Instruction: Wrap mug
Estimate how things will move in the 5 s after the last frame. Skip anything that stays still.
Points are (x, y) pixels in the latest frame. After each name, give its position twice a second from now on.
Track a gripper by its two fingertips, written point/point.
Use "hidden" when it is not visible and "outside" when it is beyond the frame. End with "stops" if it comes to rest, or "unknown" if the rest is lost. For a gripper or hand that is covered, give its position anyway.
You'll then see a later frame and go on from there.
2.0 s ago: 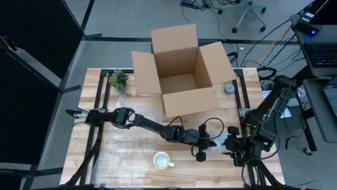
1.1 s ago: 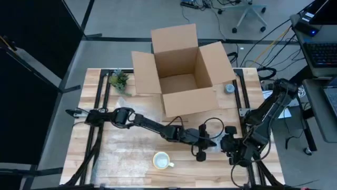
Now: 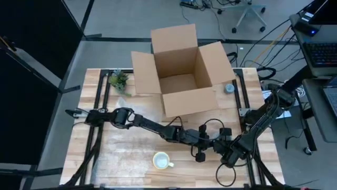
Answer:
bubble-wrapped mug: (217, 142) (220, 143) (220, 142) (203, 120) (188, 88) (183, 67) (184, 78) (184, 81) stops
left gripper: (217, 144)/(216, 145) (221, 145)/(220, 147) (215, 145)/(214, 148) (187, 122)/(187, 124) (158, 91)/(158, 93) (141, 69)/(141, 71) (143, 75)/(144, 77) (144, 78)/(145, 80) (144, 79)/(144, 81) (137, 88)/(138, 90) (134, 102)/(135, 104)
right gripper: (214, 141)/(218, 149) (220, 144)/(221, 148) (227, 146)/(227, 148) (215, 126)/(216, 128) (201, 94)/(201, 97) (187, 68)/(188, 71) (181, 75)/(182, 78) (178, 77)/(182, 83) (181, 64)/(187, 73) (191, 57)/(196, 67) (197, 72)/(200, 82)

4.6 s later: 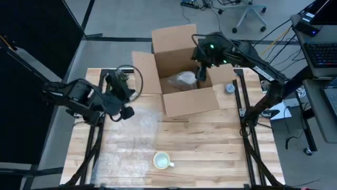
yellow and white mug: (162, 160) (162, 160) (162, 160) (162, 160) (162, 160) (164, 160) (166, 160) (169, 159) (182, 158) (189, 154) (174, 154)
bubble wrap sheet: (128, 144) (128, 144) (128, 144) (128, 144) (128, 144) (128, 144) (128, 144) (128, 144) (135, 146) (145, 147) (147, 146)
left gripper: (135, 90)/(136, 92) (134, 105)/(135, 107) (132, 120)/(133, 122) (133, 129)/(134, 131) (134, 135)/(134, 138) (136, 139)/(136, 142) (139, 140)/(138, 144) (141, 141)/(141, 146) (148, 145)/(148, 148) (161, 147)/(160, 152) (146, 140)/(144, 149)
right gripper: (193, 56)/(198, 66) (198, 76)/(201, 86) (204, 95)/(204, 106) (198, 120)/(198, 131) (189, 145)/(190, 157) (182, 157)/(183, 167) (175, 160)/(176, 166) (168, 162)/(169, 165) (179, 162)/(181, 164) (186, 159)/(188, 161) (172, 158)/(173, 160)

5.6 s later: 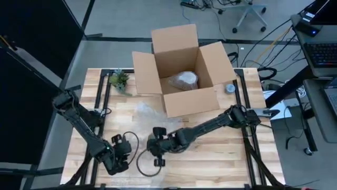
yellow and white mug: (155, 141) (154, 142) (153, 142) hidden (148, 144) stops
left gripper: (130, 154)/(128, 160) (130, 154)/(128, 160) (130, 154)/(128, 160) (130, 154)/(128, 160) (131, 155)/(128, 161) (131, 155)/(128, 161) (133, 153)/(132, 155) (140, 142)/(142, 147) (142, 140)/(143, 144) stops
right gripper: (153, 145)/(153, 147) (151, 145)/(152, 147) (150, 145)/(151, 147) (148, 145)/(149, 147) (148, 144)/(148, 149) (151, 138)/(152, 150) (175, 137)/(175, 150) (187, 122)/(182, 130) (177, 110)/(172, 120) (178, 111)/(173, 120) (182, 133)/(179, 141)

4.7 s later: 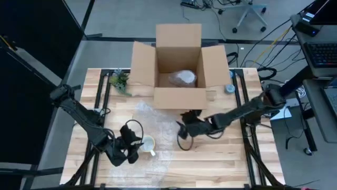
yellow and white mug: (147, 144) (147, 144) (147, 144) (147, 144) (147, 144) hidden hidden (151, 135) stops
left gripper: (142, 138)/(144, 143) (144, 141)/(145, 146) (146, 143)/(145, 149) (147, 146)/(146, 151) (149, 147)/(148, 151) (148, 146)/(147, 149) (150, 142)/(149, 145) (152, 138)/(151, 141) (153, 137)/(152, 140) (154, 137)/(153, 140) (156, 135)/(154, 142)
right gripper: (181, 114)/(176, 122) (183, 145)/(181, 154) stops

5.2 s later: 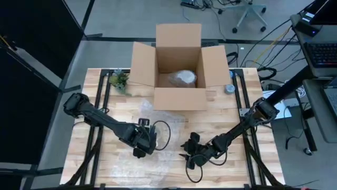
bubble wrap sheet: (149, 144) (149, 144) (149, 144) (149, 144) (149, 144) (149, 144) (149, 145) (152, 139) (155, 132) (157, 128) (156, 128)
left gripper: (156, 134)/(155, 144) (142, 145)/(140, 154) (130, 156)/(129, 167) (130, 169)/(130, 181) (134, 179)/(133, 189) (136, 180)/(134, 188) (136, 183)/(135, 185) (145, 161)/(145, 164) (154, 140)/(154, 142) (159, 125)/(160, 127) (158, 126)/(158, 128)
right gripper: (180, 146)/(179, 154) (180, 146)/(179, 154) (180, 147)/(179, 155) (181, 150)/(180, 159) (182, 151)/(181, 160) (182, 151)/(181, 160) (177, 149)/(177, 158) (177, 139)/(177, 149) (177, 130)/(177, 140) (175, 127)/(174, 136) (165, 136)/(166, 146)

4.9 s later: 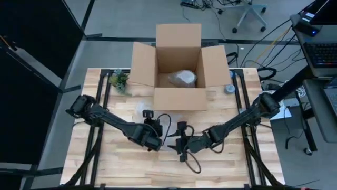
left gripper: (157, 126)/(158, 128) (158, 126)/(158, 128) (159, 127)/(160, 129) (159, 127)/(160, 129) (160, 127)/(160, 129) (160, 126)/(160, 128) (160, 123)/(162, 131) (154, 123)/(156, 131) (149, 122)/(150, 131) (149, 125)/(149, 135) (153, 130)/(151, 141)
right gripper: (166, 136)/(167, 146) (162, 138)/(163, 146) (165, 139)/(166, 148) (164, 138)/(165, 148) (163, 137)/(164, 147) (156, 135)/(156, 144) stops

